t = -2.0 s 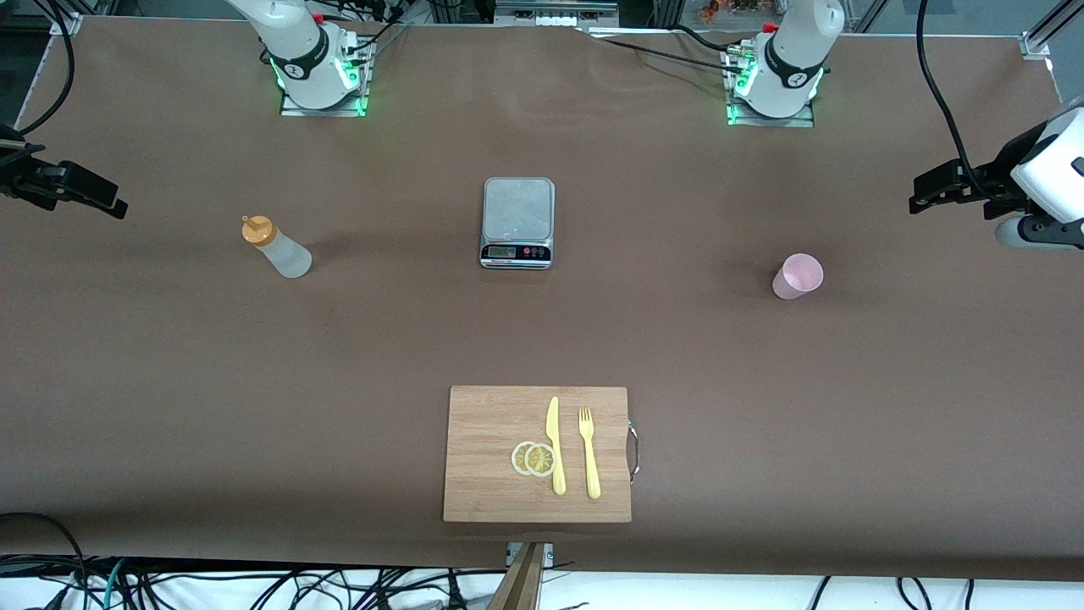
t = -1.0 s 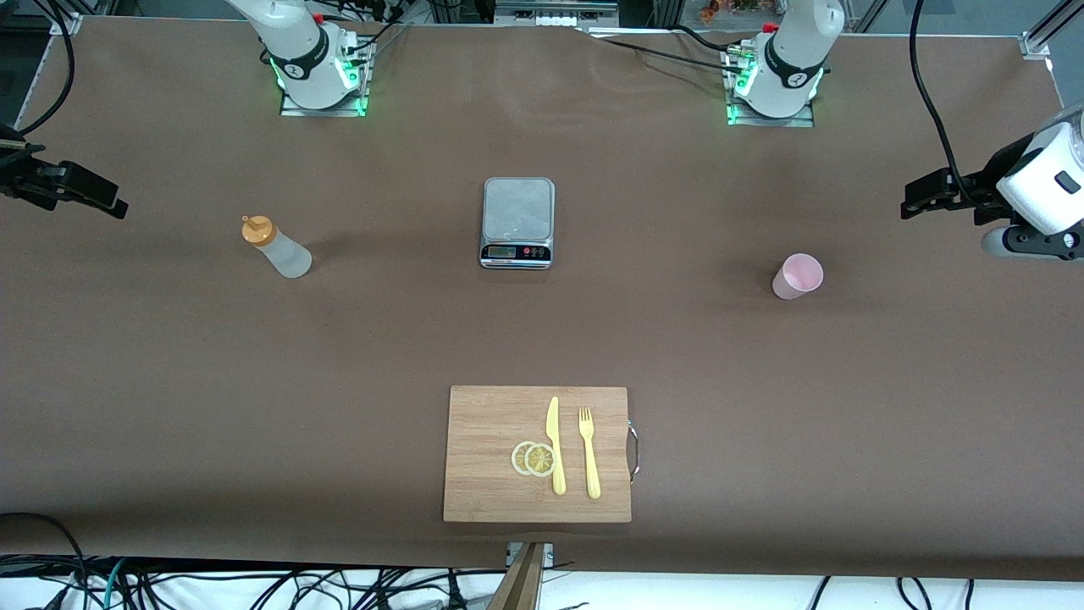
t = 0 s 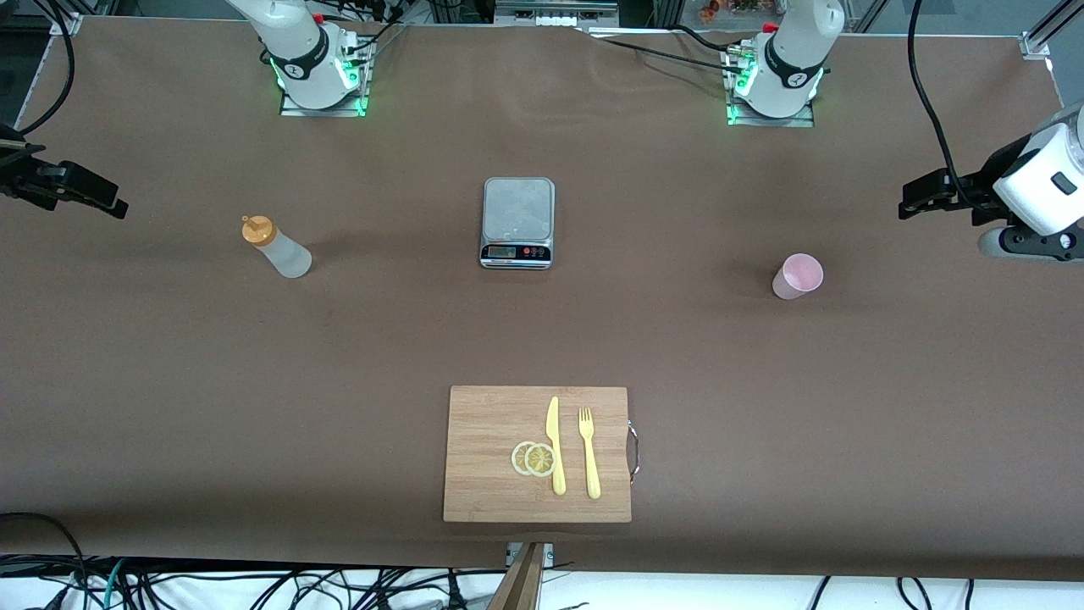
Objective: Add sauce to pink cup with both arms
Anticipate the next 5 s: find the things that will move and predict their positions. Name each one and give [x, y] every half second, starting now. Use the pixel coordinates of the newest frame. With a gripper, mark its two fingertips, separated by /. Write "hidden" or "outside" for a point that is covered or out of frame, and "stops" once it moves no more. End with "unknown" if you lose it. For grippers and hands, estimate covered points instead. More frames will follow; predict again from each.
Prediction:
robot's left gripper: [908, 207]/[975, 212] [907, 207]/[974, 212] [906, 208]/[973, 213] [907, 209]/[973, 214] [897, 220]/[961, 224] [875, 268]/[931, 275] [845, 283]/[893, 288] [828, 272]/[874, 277] [816, 270]/[860, 275] [810, 272]/[852, 276] [804, 273]/[842, 277]

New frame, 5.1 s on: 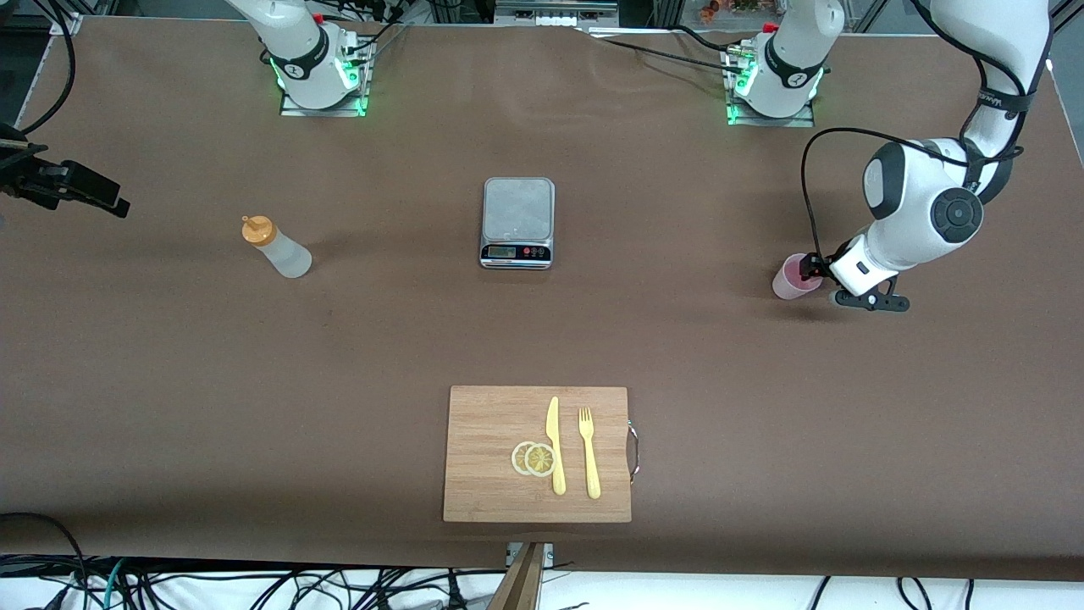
pink cup: [798, 276] [799, 278] [763, 284] [646, 242] [562, 210] [537, 203] [530, 203] stops
robot's left gripper: [805, 273]/[838, 277] [817, 276]/[819, 277] [787, 286]/[789, 286] [664, 245]/[666, 245] [574, 204]/[576, 204] [543, 201]/[545, 202] [539, 198]/[541, 198] [525, 199]/[550, 202] [569, 192]/[625, 192] [736, 239]/[793, 234] [874, 218]/[937, 219]
robot's right gripper: [58, 204]/[123, 211] [58, 204]/[123, 211] [59, 204]/[123, 211] [59, 204]/[124, 211] [59, 204]/[124, 211] [61, 205]/[125, 212] [65, 208]/[129, 214] [109, 238]/[170, 231] [146, 263]/[187, 228] [177, 271]/[190, 224] [225, 282]/[225, 234]

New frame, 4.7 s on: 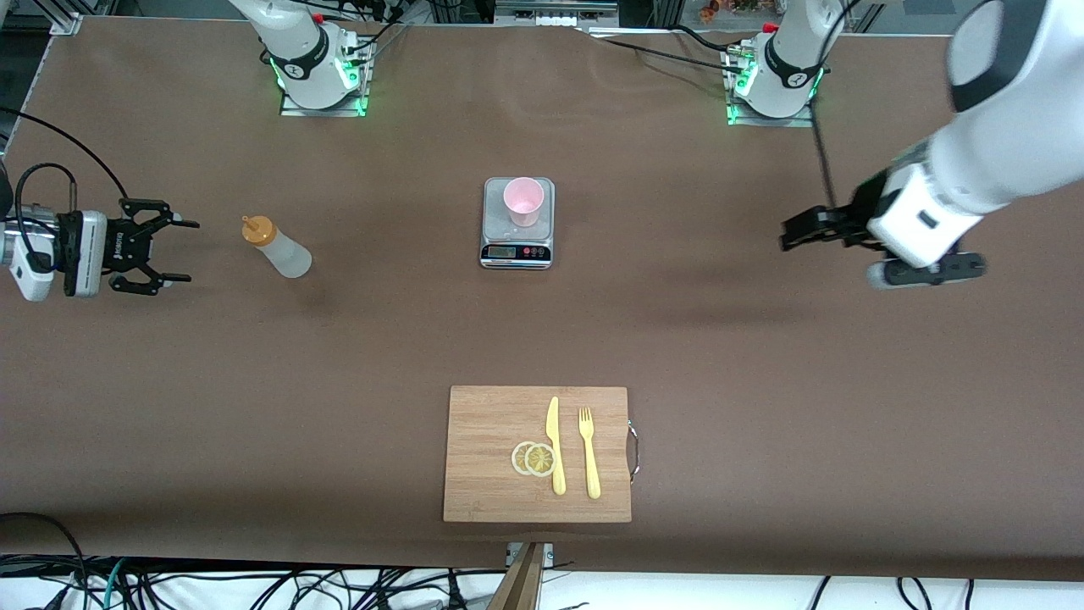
sauce bottle with orange cap: [278, 247] [278, 247] [278, 247] [279, 247] [281, 249] [282, 255] [295, 264] [345, 247] [396, 231] [423, 218] [445, 206]
robot's left gripper: [790, 239]/[847, 235] [901, 214]/[966, 217] [912, 202]/[980, 208] stops
robot's right gripper: [190, 276]/[198, 227] [235, 279]/[234, 232] [262, 264]/[259, 221] [282, 265]/[277, 223] [304, 265]/[295, 225] [305, 252]/[301, 236] [325, 260]/[320, 247] [352, 254]/[346, 241] [393, 237]/[389, 223] [421, 221]/[419, 208] [438, 215]/[437, 201]

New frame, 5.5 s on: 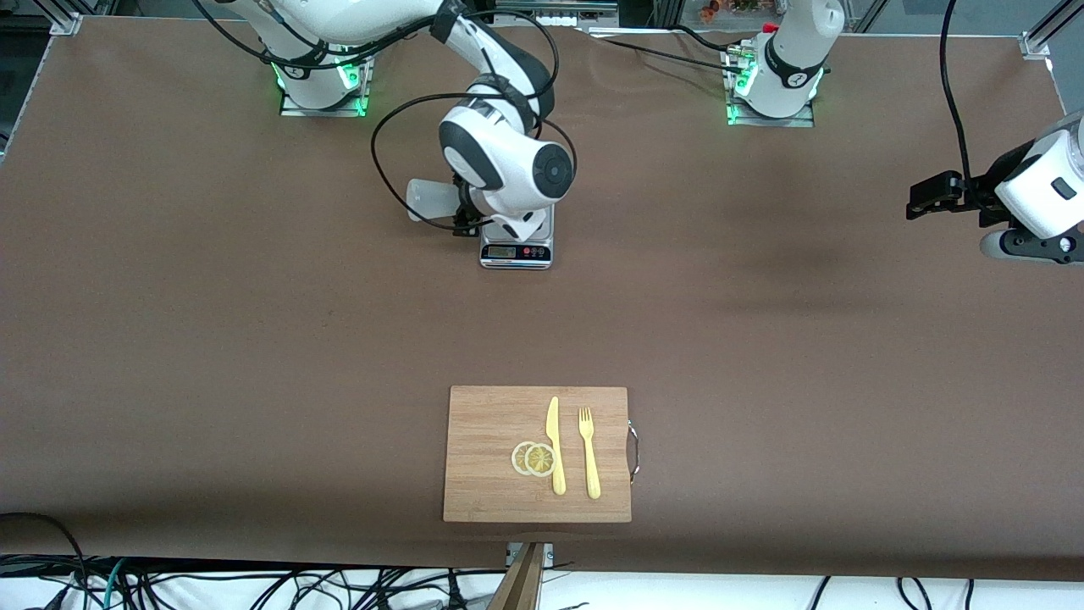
sauce bottle with orange cap: [459, 200] [462, 198] hidden hidden [390, 265] [321, 277] [287, 262] [293, 255] [293, 252] [289, 247] [286, 246]
robot's right gripper: [450, 211]/[449, 197] [453, 209]/[453, 196] [443, 222]/[442, 209] [446, 241]/[444, 228] [410, 272]/[407, 259] [344, 275]/[339, 261] [314, 257]/[308, 245] [321, 249]/[316, 237] [315, 263]/[300, 226] [287, 261]/[268, 221] [252, 268]/[232, 226]

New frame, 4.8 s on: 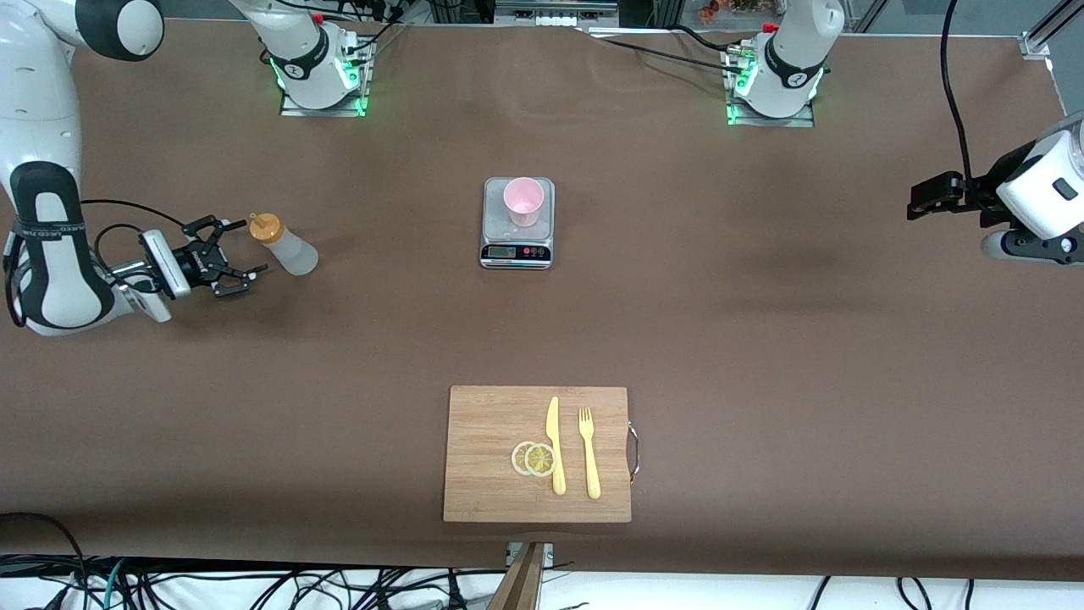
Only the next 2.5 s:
robot's right gripper: [266, 263]/[246, 223] [219, 278]/[204, 232] [179, 279]/[181, 228] [153, 276]/[186, 230] [140, 261]/[197, 238] [120, 237]/[186, 236]

